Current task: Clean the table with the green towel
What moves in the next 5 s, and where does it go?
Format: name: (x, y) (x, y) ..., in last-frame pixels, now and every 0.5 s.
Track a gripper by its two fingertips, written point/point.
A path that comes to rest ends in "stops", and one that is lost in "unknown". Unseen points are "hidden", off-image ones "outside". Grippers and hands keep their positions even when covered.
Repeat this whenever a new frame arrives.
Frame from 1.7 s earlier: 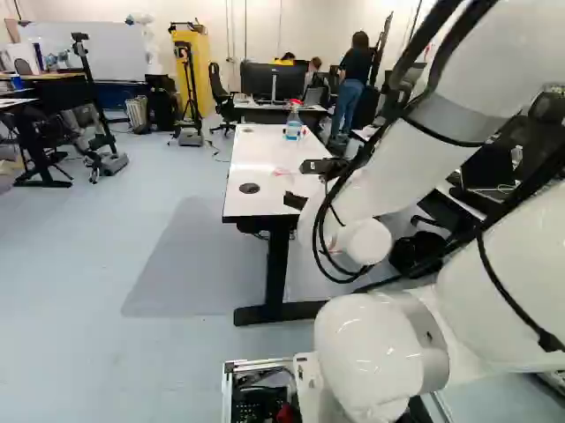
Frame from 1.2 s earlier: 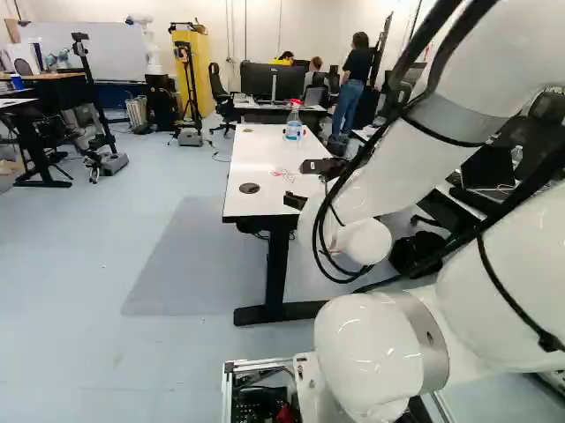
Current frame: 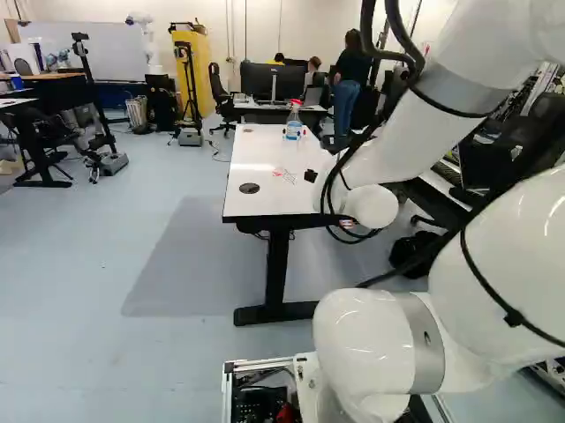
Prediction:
robot's right gripper: (311, 173)/(349, 175) (322, 171)/(358, 175) (329, 174)/(366, 179) (333, 178)/(369, 182) (333, 175)/(368, 178) (330, 170)/(363, 172) (330, 169)/(363, 171) (331, 174)/(363, 176) (333, 181)/(365, 184) (338, 183)/(359, 184) (348, 184)/(349, 184)

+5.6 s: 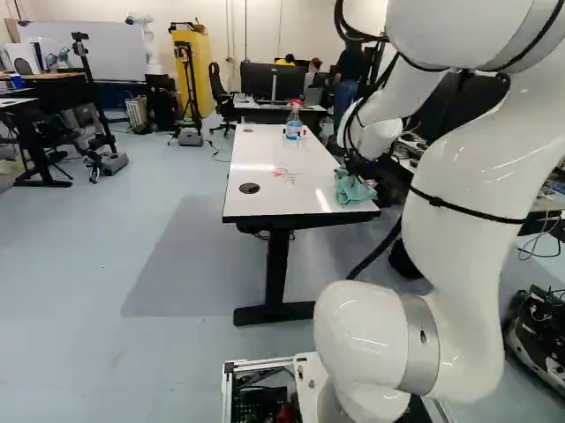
green towel: (353, 187) (343, 181) (333, 175) (320, 171) (311, 168) (311, 171) (312, 174) (313, 178) (309, 178) (304, 177) (299, 179)
robot's right gripper: (350, 175)/(351, 175) (344, 166)/(345, 166) (330, 163)/(331, 163) (318, 158)/(319, 158) (309, 155)/(310, 155) (308, 160)/(309, 160) (308, 167)/(308, 167) (308, 172)/(309, 172) (308, 174)/(309, 174) (298, 172)/(299, 172) (287, 171)/(288, 171)

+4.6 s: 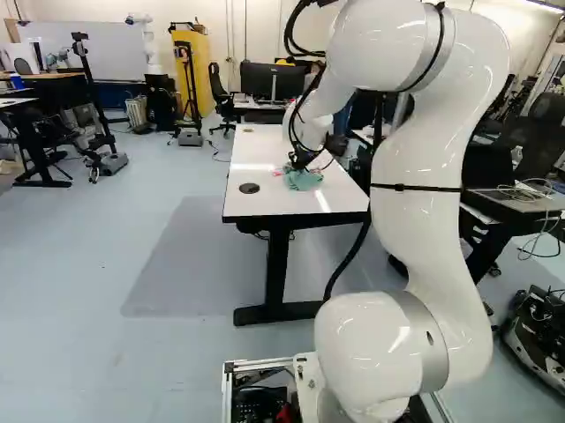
green towel: (303, 177) (298, 179) (293, 181) (291, 182) (299, 181) (307, 179) (308, 177) (302, 175) (293, 172) (287, 173) (285, 176)
robot's right gripper: (296, 172)/(297, 172) (285, 171)/(285, 171) (278, 174)/(279, 173) (286, 177)/(287, 177) (298, 177)/(299, 177) (308, 176)/(309, 176) (308, 171)/(308, 171) (299, 167)/(300, 167) (288, 165)/(289, 165) (278, 165)/(279, 165) (271, 168)/(272, 168)

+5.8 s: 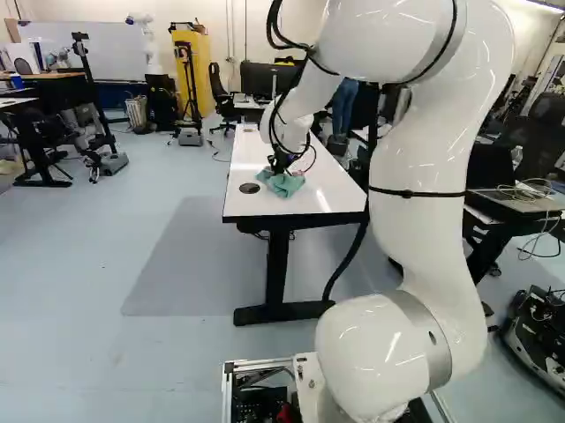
green towel: (281, 182) (291, 184) (301, 185) (304, 185) (306, 186) (308, 188) (309, 189) (312, 182) (309, 177) (303, 174) (297, 173)
robot's right gripper: (275, 176)/(276, 175) (287, 178)/(288, 178) (299, 180)/(300, 179) (301, 175)/(302, 175) (303, 177)/(304, 177) (307, 183)/(308, 183) (309, 177)/(310, 177) (311, 169)/(312, 168) (306, 163)/(307, 163) (296, 159)/(297, 159) (290, 159)/(291, 159)

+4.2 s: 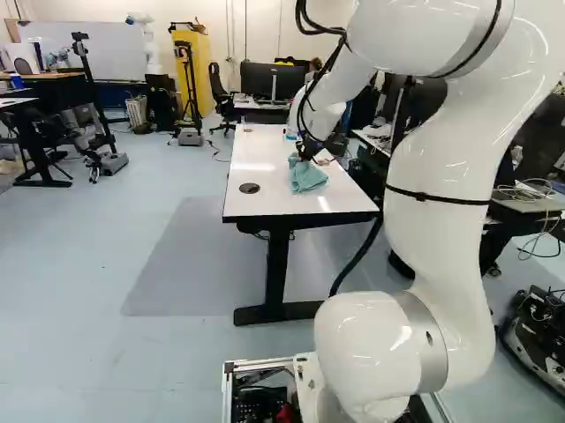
green towel: (306, 174) (301, 174) (295, 173) (293, 173) (291, 173) (287, 173) (279, 172) (276, 174) (278, 180) (288, 183) (297, 183)
robot's right gripper: (303, 161)/(304, 161) (292, 158)/(293, 158) (290, 162)/(291, 162) (289, 169)/(290, 169) (289, 168)/(290, 168) (280, 165)/(281, 165) (270, 164)/(271, 164) (267, 168)/(268, 168) (270, 173)/(271, 173) (281, 177)/(282, 177) (292, 177)/(293, 177)

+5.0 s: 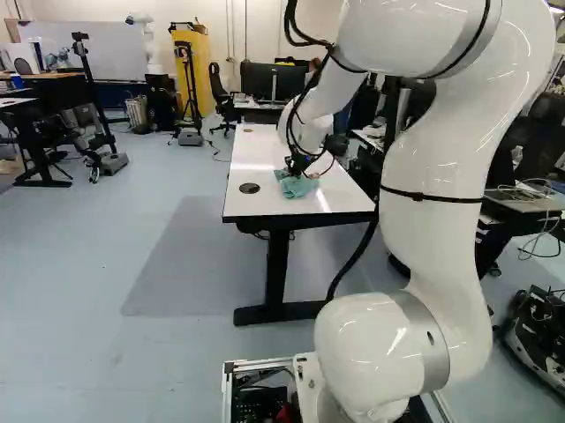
green towel: (297, 183) (299, 181) (301, 179) (304, 178) (306, 179) (306, 184) (309, 191) (310, 192) (316, 191) (327, 191) (338, 191)
robot's right gripper: (292, 177)/(293, 177) (302, 175)/(303, 175) (300, 171)/(301, 171) (301, 168)/(302, 168) (302, 168)/(303, 168) (303, 173)/(304, 173) (305, 180)/(307, 180) (306, 180)/(307, 180) (316, 180)/(317, 179) (329, 180)/(330, 180) (341, 180)/(342, 180)

